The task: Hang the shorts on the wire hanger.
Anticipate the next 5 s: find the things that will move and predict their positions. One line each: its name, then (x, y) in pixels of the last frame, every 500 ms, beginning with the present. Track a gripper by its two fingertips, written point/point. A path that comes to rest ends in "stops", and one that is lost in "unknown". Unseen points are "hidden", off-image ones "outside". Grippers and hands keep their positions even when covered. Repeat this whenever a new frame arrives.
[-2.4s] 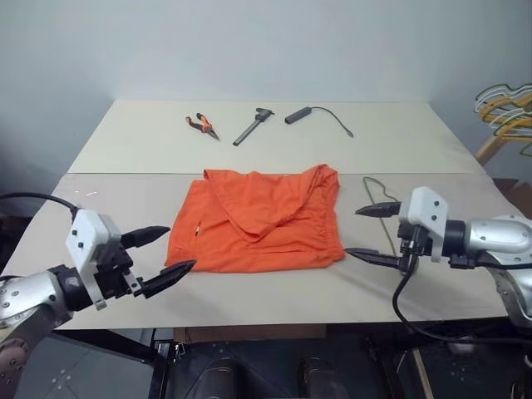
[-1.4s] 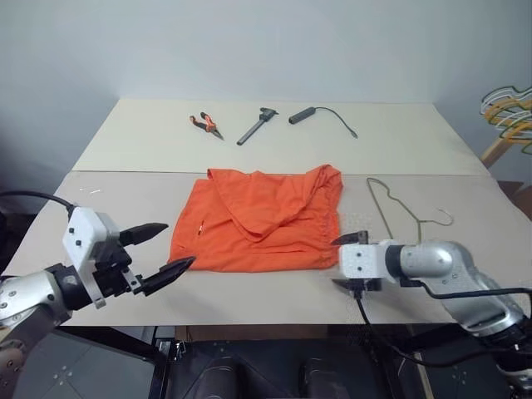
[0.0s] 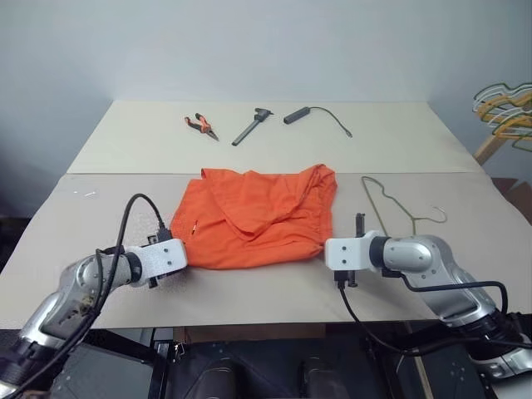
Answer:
orange shorts: (256, 219) (262, 163) (269, 93) (273, 46) (252, 189) (241, 227) (243, 247) (244, 254) (244, 257) stops
green wire hanger: (396, 220) (393, 219) (391, 218) (382, 214) (366, 208) (380, 213) (381, 213) (383, 215) (384, 215) (387, 212) (381, 160)
left gripper: (185, 252)/(189, 261) outside outside (175, 0)/(179, 0) (185, 243)/(185, 247) (180, 314)/(181, 320) (178, 334)/(176, 350) (181, 286)/(174, 340) (214, 220)/(218, 266) (220, 220)/(223, 267) (218, 193)/(226, 236)
right gripper: (322, 246)/(322, 251) outside outside (366, 5)/(369, 8) (323, 199)/(323, 204) (322, 243)/(323, 248) (334, 263)/(336, 276) (361, 249)/(363, 284) (395, 238)/(397, 243) (398, 243)/(399, 248) (398, 212)/(400, 217)

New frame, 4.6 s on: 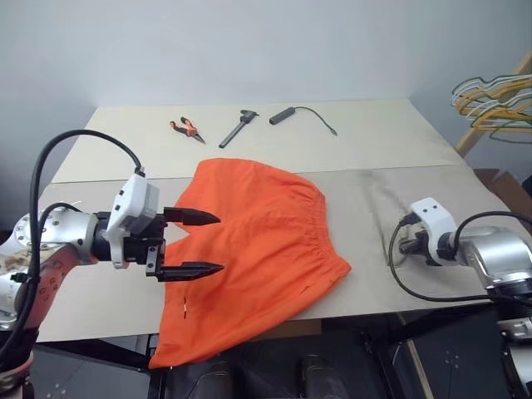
orange shorts: (246, 256) (241, 259) (229, 263) (229, 263) (229, 263) (229, 263) (236, 261) (242, 259) (243, 259) (245, 259) (249, 258)
green wire hanger: (387, 211) (380, 147) (297, 165) (285, 168) (282, 166) (274, 164) (270, 179) (269, 189) (279, 191) (321, 204) (394, 224)
left gripper: (221, 220)/(224, 267) (218, 186)/(227, 229) (217, 172)/(230, 201) (244, 199)/(254, 227) (245, 208)/(246, 213) (236, 202)/(237, 206) (227, 209)/(228, 213) (223, 213)/(223, 217) (220, 206)/(222, 214) (201, 177)/(211, 206) (221, 177)/(234, 218)
right gripper: (399, 244)/(400, 249) (397, 204)/(400, 209) (346, 154)/(347, 158) (332, 153)/(333, 157) (331, 152)/(332, 156) (332, 155)/(332, 171) (319, 172)/(321, 199) (309, 189)/(310, 216) (314, 212)/(314, 216) (351, 236)/(351, 240) (396, 263)/(397, 266)

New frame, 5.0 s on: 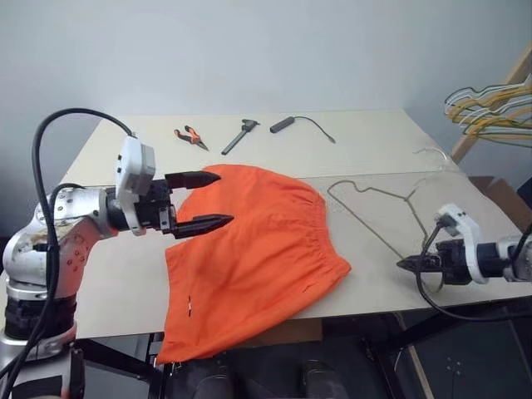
orange shorts: (249, 258) (249, 258) (249, 259) (247, 261) (248, 261) (248, 261) (251, 259) (249, 260) (248, 260) (244, 257) (236, 253)
green wire hanger: (394, 224) (378, 242) (379, 249) (366, 247) (347, 235) (340, 230) (345, 222) (340, 218) (336, 216) (315, 199) (284, 187)
left gripper: (221, 177)/(234, 218) (224, 188)/(235, 228) (224, 193)/(233, 234) (222, 200)/(230, 241) (221, 204)/(228, 245) (221, 207)/(228, 249) (223, 205)/(230, 247) (226, 202)/(232, 245) (226, 204)/(232, 246) (220, 190)/(223, 233) (210, 166)/(208, 211)
right gripper: (396, 263)/(397, 266) (384, 283)/(385, 286) (390, 296)/(391, 299) (378, 294)/(379, 298) (359, 273)/(360, 277) (351, 266)/(352, 269) (355, 258)/(356, 262) (349, 254)/(350, 257) (345, 250)/(346, 253) (332, 234)/(333, 238) (312, 221)/(312, 225)

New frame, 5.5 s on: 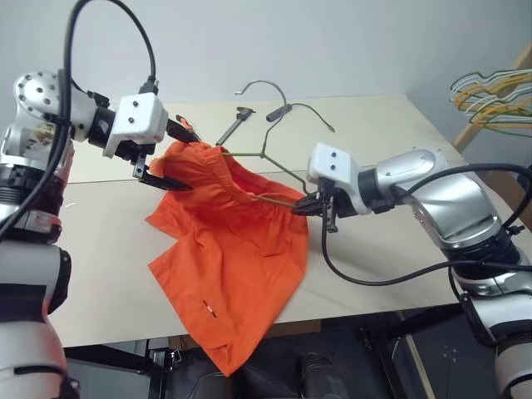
orange shorts: (228, 249) (226, 251) (227, 251) (227, 250) (228, 249) (229, 253) (236, 255) (244, 253) stops
green wire hanger: (254, 175) (250, 177) (246, 175) (239, 164) (238, 161) (229, 171) (229, 184) (238, 195) (241, 199) (242, 199) (247, 200)
left gripper: (200, 141)/(193, 189) (195, 169)/(194, 197) (196, 184)/(195, 188) (192, 182)/(191, 187) (192, 182)/(191, 186) (186, 193)/(185, 197) (186, 204)/(186, 208) (195, 211)/(194, 215) (198, 213)/(197, 217) (198, 213)/(197, 217) (197, 203)/(196, 213)
right gripper: (292, 208)/(292, 212) (289, 209)/(289, 213) (307, 206)/(301, 214) (352, 198)/(334, 216) (303, 206)/(287, 222) (290, 215)/(287, 220) (297, 214)/(295, 221) (296, 213)/(290, 225) (313, 215)/(298, 243) (294, 163)/(280, 188) (237, 180)/(231, 191)

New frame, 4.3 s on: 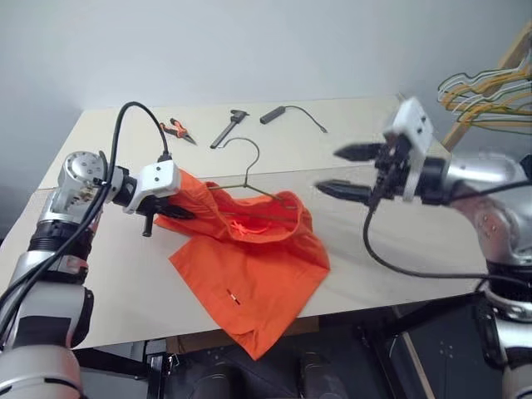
orange shorts: (247, 253) (246, 254) (245, 254) (248, 253) (248, 253) (250, 253) (255, 250) (259, 245) stops
green wire hanger: (241, 199) (244, 199) (250, 202) (254, 201) (256, 200) (265, 207) (273, 207) (275, 193) stops
left gripper: (197, 214)/(196, 218) (199, 211)/(199, 215) (193, 192)/(192, 210) (183, 186)/(188, 215) (178, 197)/(182, 212) (172, 201)/(171, 205) (170, 199)/(169, 203) (174, 204)/(173, 208) (173, 196)/(174, 212) (177, 182)/(179, 212) (183, 184)/(186, 212)
right gripper: (333, 153)/(314, 185) (236, 178)/(229, 193) (238, 183)/(235, 189) (242, 184)/(241, 187) (247, 182)/(246, 186) (257, 190)/(256, 193) (263, 191)/(262, 194) (265, 174)/(265, 177) (267, 170)/(266, 173) (268, 175)/(267, 179) (267, 177)/(267, 180)

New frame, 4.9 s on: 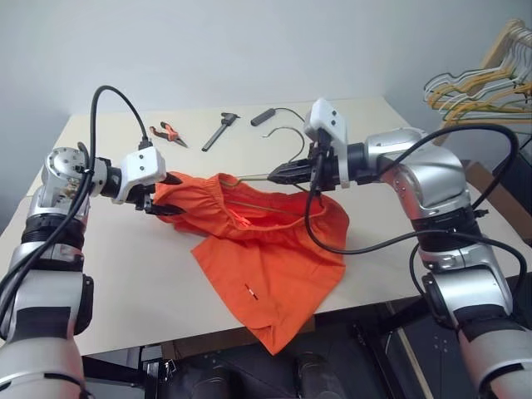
orange shorts: (263, 246) (264, 246) (264, 247) (267, 245) (270, 244) (269, 243) (270, 241) (272, 239) (272, 239) (278, 238) (316, 234)
green wire hanger: (277, 193) (276, 195) (276, 197) (281, 190) (284, 189) (283, 187) (281, 185) (277, 183) (276, 183) (287, 184) (346, 180)
left gripper: (183, 182)/(186, 212) (182, 194)/(184, 211) (182, 206)/(181, 210) (176, 183)/(178, 211) (207, 163)/(203, 202) (235, 170)/(232, 200) (234, 186)/(232, 195) (229, 193)/(228, 197) (228, 196)/(227, 200) (230, 191)/(231, 196) (240, 158)/(246, 169)
right gripper: (268, 176)/(268, 180) (267, 178)/(267, 182) (266, 180)/(266, 184) (271, 173)/(271, 176) (273, 171)/(273, 174) (271, 168)/(271, 172) (271, 167)/(271, 171) (310, 154)/(300, 180) (317, 183)/(311, 201) (322, 210)/(321, 214) (362, 218)/(361, 222)

